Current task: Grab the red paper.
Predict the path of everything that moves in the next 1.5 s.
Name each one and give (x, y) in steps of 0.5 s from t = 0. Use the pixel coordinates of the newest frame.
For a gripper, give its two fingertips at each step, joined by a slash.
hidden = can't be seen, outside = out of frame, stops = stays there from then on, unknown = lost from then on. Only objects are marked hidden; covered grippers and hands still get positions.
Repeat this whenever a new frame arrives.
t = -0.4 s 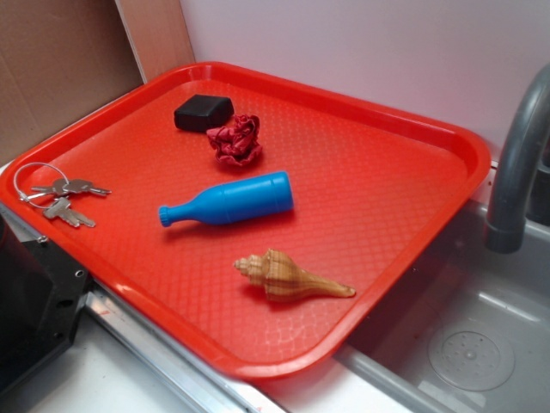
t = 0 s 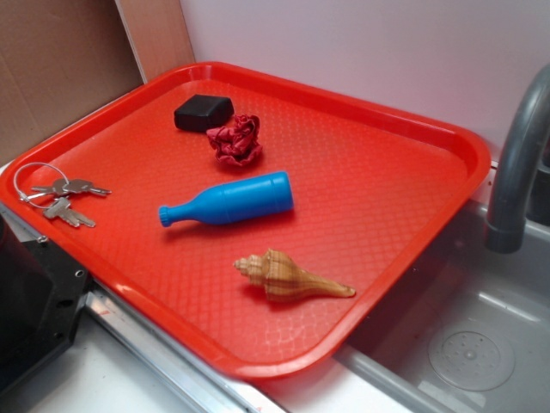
robot's right gripper: outside (135, 51)/(197, 52) (200, 98)/(262, 98) (205, 128)/(263, 134)

